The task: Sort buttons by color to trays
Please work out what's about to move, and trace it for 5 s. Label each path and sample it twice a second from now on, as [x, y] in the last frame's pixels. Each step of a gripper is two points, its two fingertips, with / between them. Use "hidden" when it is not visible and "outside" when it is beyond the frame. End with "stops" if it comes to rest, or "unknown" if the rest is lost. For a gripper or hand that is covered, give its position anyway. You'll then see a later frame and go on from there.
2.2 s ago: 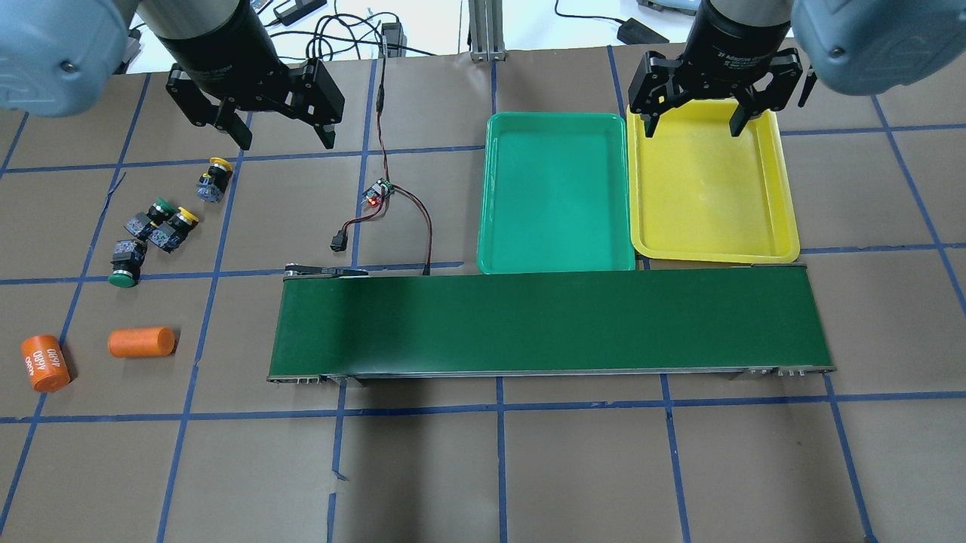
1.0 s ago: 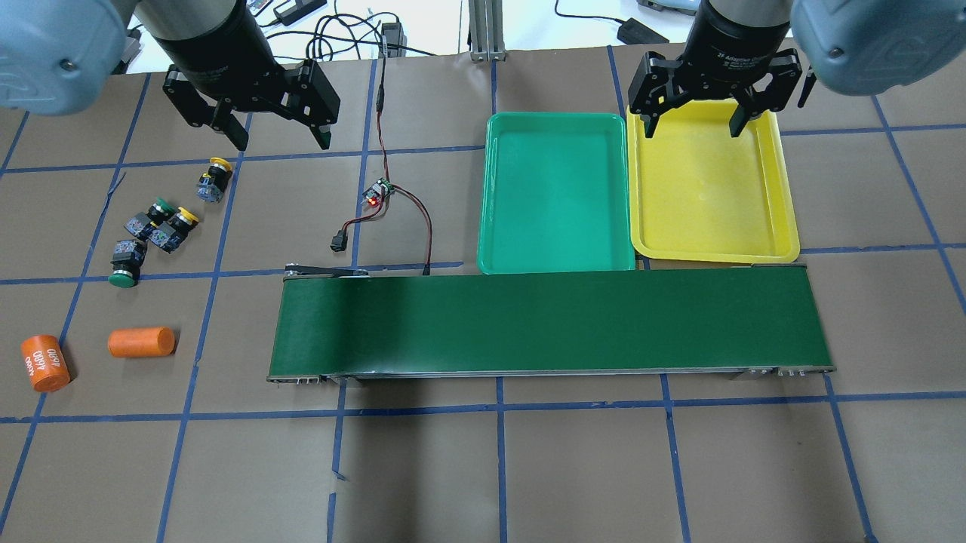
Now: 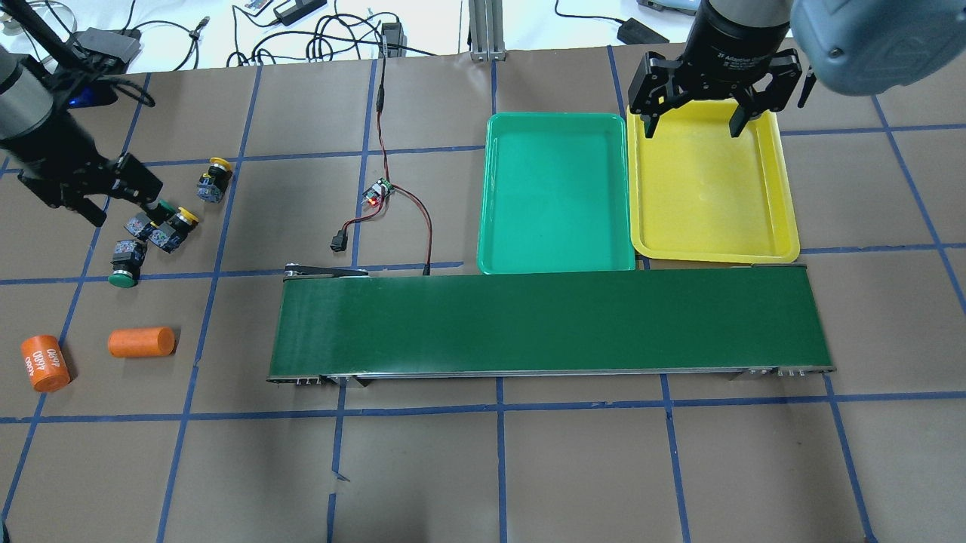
green-capped push button: [127, 262] [127, 262] [127, 262] [127, 262] [127, 262] [127, 262] [114, 254] [169, 228] [238, 254] [308, 290] [327, 303]
robot's left gripper: [106, 221]/[163, 217] [85, 244]/[135, 241] [89, 252]/[135, 250] [98, 259]/[143, 257] [95, 263]/[139, 262] [103, 270]/[139, 269] [111, 265]/[126, 264] [158, 234]/[176, 233] [286, 265]/[306, 264] [310, 303]/[330, 301] [304, 319]/[334, 317]

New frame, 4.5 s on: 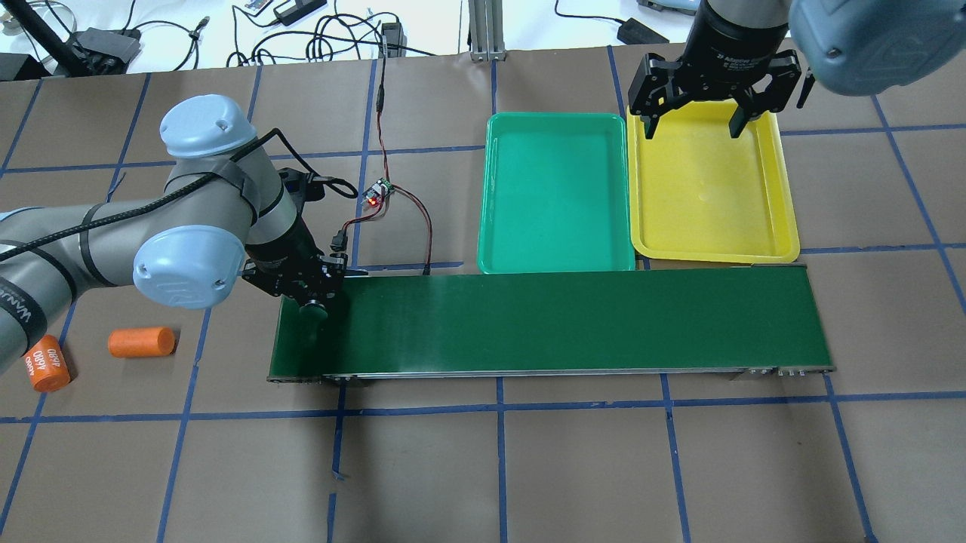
green-capped push button: [314, 293] [329, 304] [342, 310] [353, 309] [365, 309] [377, 309] [389, 309] [400, 309] [410, 309] [420, 309] [431, 308]
robot's left gripper: [310, 305]/[330, 304] [301, 318]/[335, 315] [211, 288]/[268, 282] [119, 310]/[170, 305] [101, 333]/[148, 327] [108, 339]/[153, 334] [107, 345]/[153, 340] [98, 339]/[145, 335] [108, 341]/[153, 335] [121, 342]/[164, 336] [125, 344]/[167, 339]

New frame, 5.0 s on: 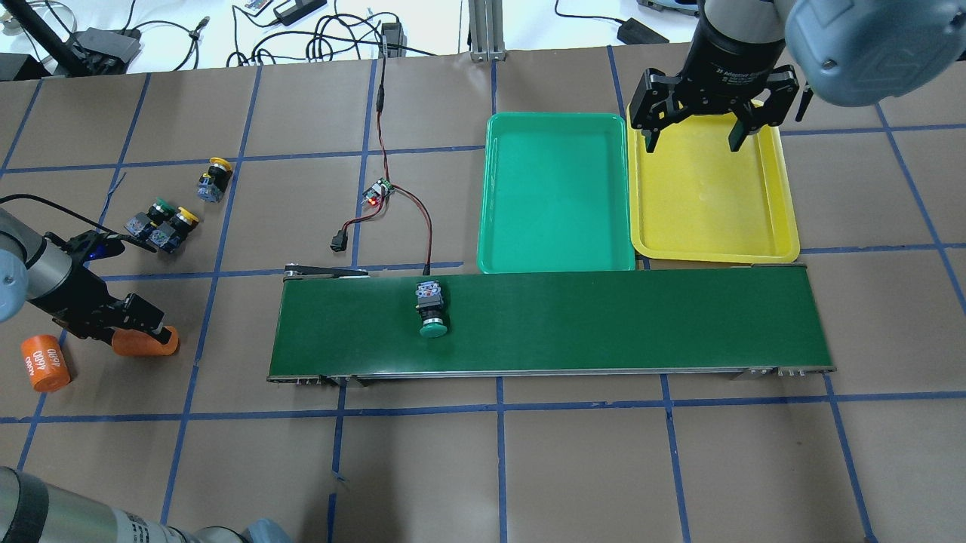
green-capped push button: [430, 308] [438, 308] [446, 308] [461, 308] [475, 308] [488, 306] [499, 306] [510, 306] [524, 306] [535, 306] [546, 305]
plain orange cylinder: [145, 341] [161, 326] [181, 312] [258, 313] [334, 314] [357, 320] [369, 325] [379, 324] [393, 324] [404, 324] [415, 323]
robot's left gripper: [126, 345]/[168, 339] [125, 336]/[170, 330] [227, 309]/[280, 298] [304, 316]/[357, 300] [287, 306]/[342, 289] [159, 316]/[209, 299] [59, 340]/[102, 348] [19, 346]/[45, 374] outside/[22, 386] [10, 357]/[32, 390] [24, 363]/[46, 395]
robot's right gripper: [652, 145]/[729, 145] [652, 145]/[729, 145] [652, 146]/[729, 145] [652, 146]/[728, 146] [652, 146]/[728, 146] [652, 146]/[729, 146] [652, 146]/[729, 146] [652, 146]/[728, 146] [652, 146]/[728, 146] [652, 147]/[728, 147] [652, 177]/[727, 175]

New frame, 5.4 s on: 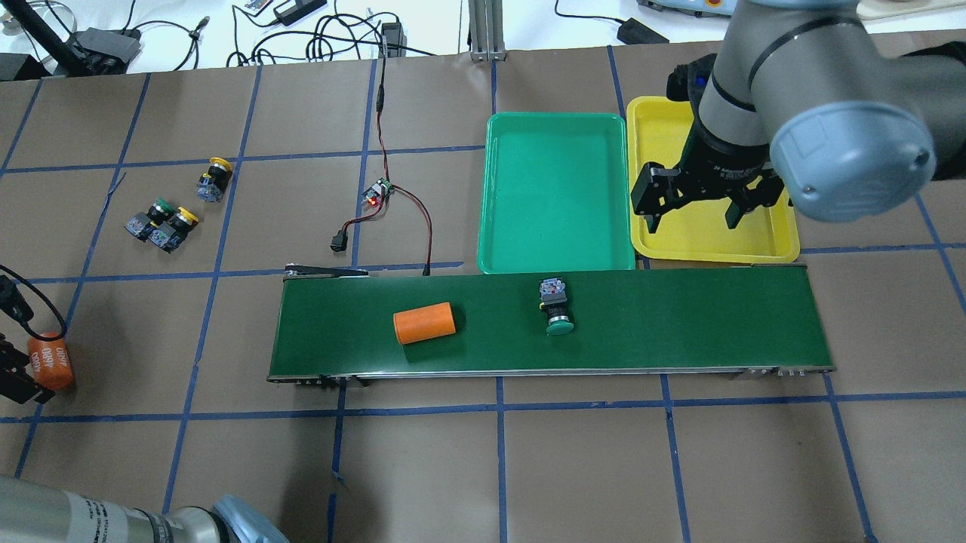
green-capped push button: [555, 305] [568, 305] [580, 305] [589, 305] [601, 303] [613, 303] [629, 303] [643, 303] [657, 302] [657, 264] [611, 195]
plain orange cylinder: [424, 323] [436, 323] [449, 323] [458, 322] [469, 321] [482, 321] [497, 321] [509, 321] [522, 320] [533, 320] [546, 320]
orange cylinder with white print: [50, 362] [49, 362] [48, 362] [58, 358] [56, 350] [88, 322] [188, 298] [277, 295] [337, 303] [348, 314] [359, 314]
robot's left gripper: [27, 365]/[49, 397] [20, 360]/[45, 389] [26, 368]/[67, 378] [41, 358]/[80, 362] [43, 348]/[67, 351] [79, 322]/[108, 320] [175, 303]/[206, 292] [276, 304]/[304, 285] [325, 316]/[349, 293] [326, 321]/[356, 291] [284, 305]/[333, 266]
robot's right gripper: [653, 229]/[725, 226] [648, 271]/[717, 268] [647, 255]/[717, 252] [641, 258]/[708, 254] [637, 260]/[704, 256] [635, 276]/[701, 272] [636, 286]/[700, 280] [624, 307]/[685, 302] [624, 306]/[674, 302] [634, 268]/[661, 266] [599, 177]/[624, 176]

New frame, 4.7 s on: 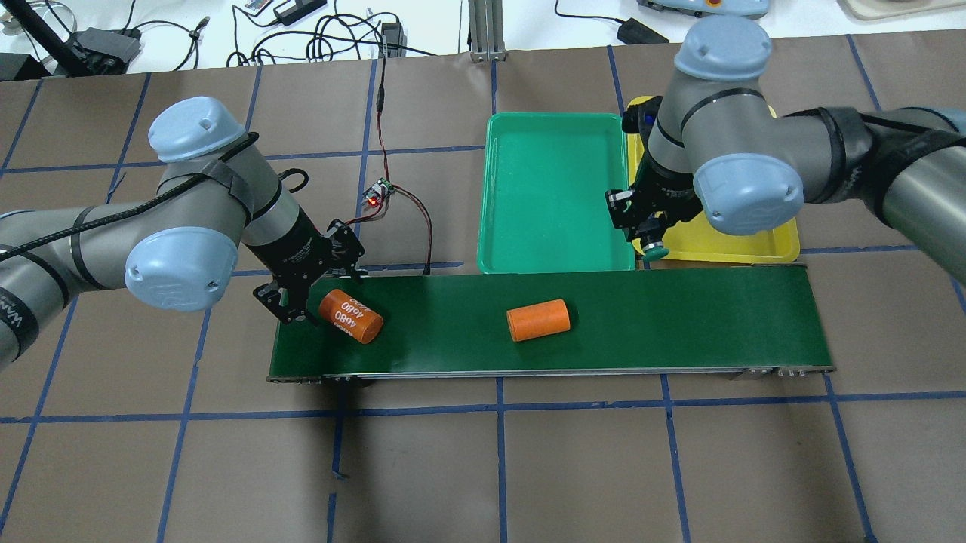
green-capped push button: [652, 235] [588, 172] [573, 178] stops
plain orange cylinder: [539, 320] [550, 320] [561, 319] [572, 318] [584, 318] [595, 318] [606, 318] [619, 318] [631, 317] [642, 317] [653, 317]
orange cylinder with white print: [350, 315] [364, 314] [375, 314] [386, 314] [396, 314] [407, 314] [417, 315] [429, 315] [441, 314] [452, 314] [463, 314]
yellow-capped push button: hidden [214, 180] [214, 180] [214, 180] [214, 180] [214, 180] [214, 181] [238, 206] [263, 234] [294, 302] [326, 326]
robot's left gripper: [318, 319]/[356, 282] [253, 296]/[306, 262] [165, 279]/[222, 265] [135, 230]/[188, 230] [146, 192]/[192, 198] [180, 186]/[222, 195] [187, 180]/[226, 189] [208, 192]/[224, 194] [252, 247]/[270, 248] [289, 330]/[309, 328] [317, 337]/[337, 335]
robot's right gripper: [629, 234]/[655, 232] [574, 164]/[598, 165] [552, 169]/[590, 169] [590, 134]/[650, 134] [633, 132]/[709, 131] [636, 150]/[712, 148] [635, 144]/[710, 138] [639, 138]/[713, 132] [654, 128]/[727, 124] [650, 130]/[723, 127] [650, 137]/[722, 133]

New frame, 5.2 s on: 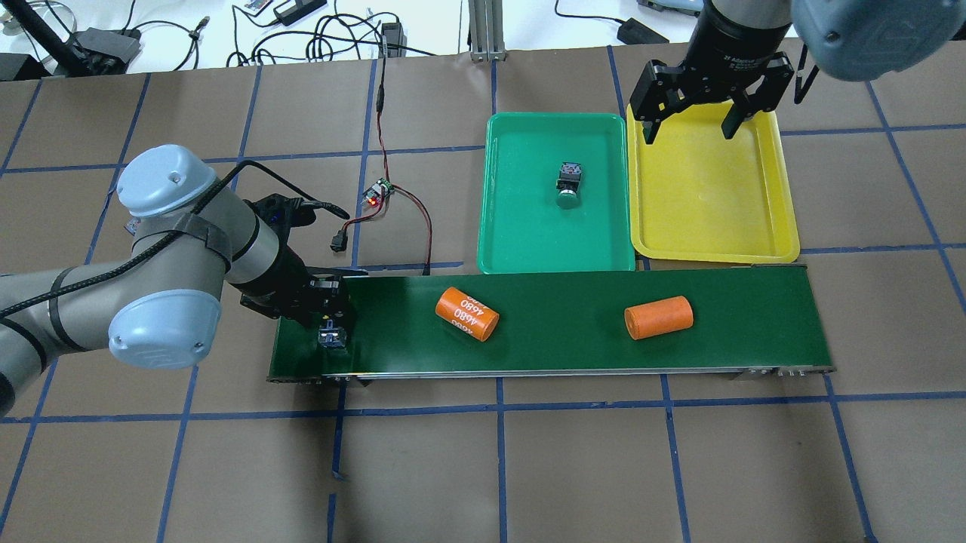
plain orange cylinder: [658, 317] [669, 317] [682, 317] [693, 316] [706, 315] [719, 315] [726, 315] [740, 315] [754, 314] [768, 314] [780, 314]
orange cylinder with white print: [468, 314] [477, 314] [488, 312] [500, 312] [512, 312] [524, 312] [531, 312] [545, 312] [558, 312] [571, 312] [583, 312]
yellow-capped push button: [335, 321] [345, 320] [356, 318] [367, 318] [379, 318] [391, 318] [397, 318] [410, 317] [424, 317] [437, 317] [448, 317]
yellow-capped push button: hidden hidden [174, 229] [175, 229] [177, 229] [177, 229] [177, 229] [183, 229] [191, 232] [235, 256] [309, 300]
robot's left gripper: [316, 323]/[341, 321] [247, 289]/[304, 286] [156, 230]/[209, 239] [128, 227]/[171, 241] [129, 233]/[168, 250] [142, 238]/[180, 253] [151, 240]/[189, 253] [162, 245]/[183, 251] [165, 245]/[183, 249] [207, 267]/[229, 269] [300, 329]/[325, 328]
robot's right gripper: [651, 137]/[723, 133] [654, 136]/[726, 132] [652, 135]/[725, 131] [659, 137]/[732, 133] [655, 142]/[728, 138] [639, 151]/[711, 145] [628, 176]/[695, 170] [623, 189]/[686, 186] [622, 193]/[684, 188] [623, 197]/[687, 191] [623, 256]/[687, 252]

